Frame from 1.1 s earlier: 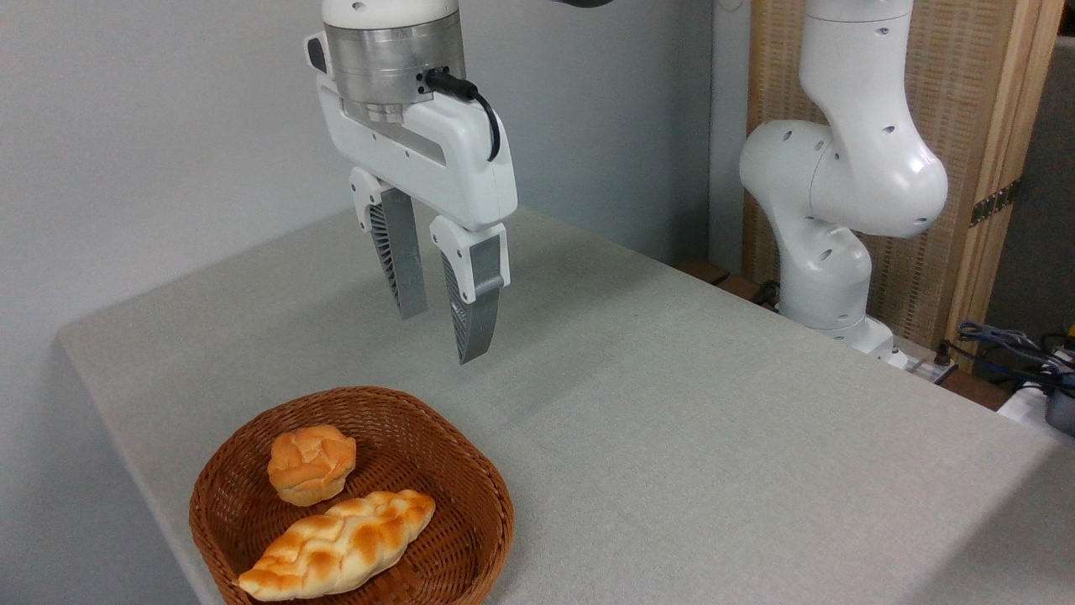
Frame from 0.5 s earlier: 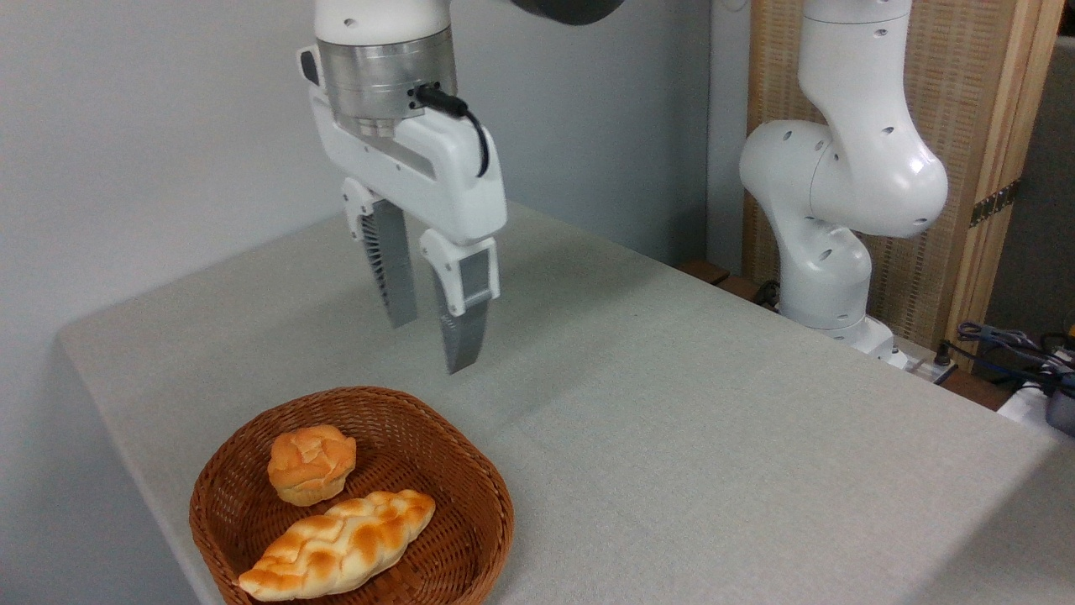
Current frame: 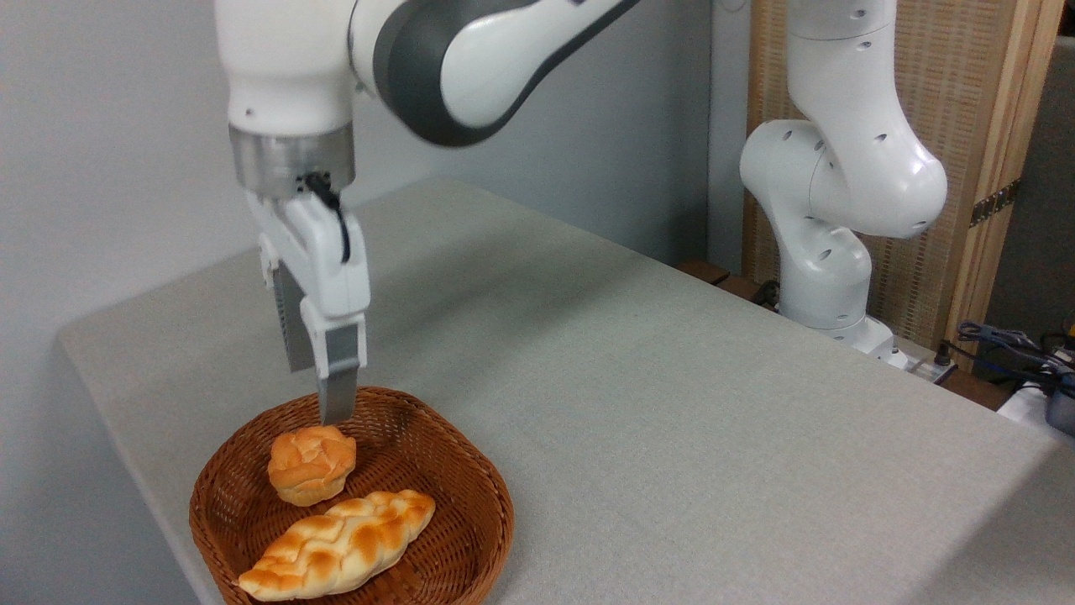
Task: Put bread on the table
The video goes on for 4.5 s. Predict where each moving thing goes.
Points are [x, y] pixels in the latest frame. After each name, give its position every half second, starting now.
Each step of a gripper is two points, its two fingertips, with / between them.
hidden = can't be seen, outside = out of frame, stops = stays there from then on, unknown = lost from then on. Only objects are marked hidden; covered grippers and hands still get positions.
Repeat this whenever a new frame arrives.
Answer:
round golden muffin bread: [312, 464] [312, 464] [313, 466] [312, 466] [318, 453] [413, 360] [469, 352] [477, 368] [509, 410] [509, 410]
white gripper with gray fingers: [338, 420]/[302, 368] [328, 471]/[300, 421] [319, 486]/[300, 438] [314, 479]/[303, 442] [318, 458]/[312, 436] [415, 361]/[404, 343] [470, 358]/[460, 339] [479, 376]/[470, 356] [477, 372]/[447, 330] [460, 331]/[400, 291]

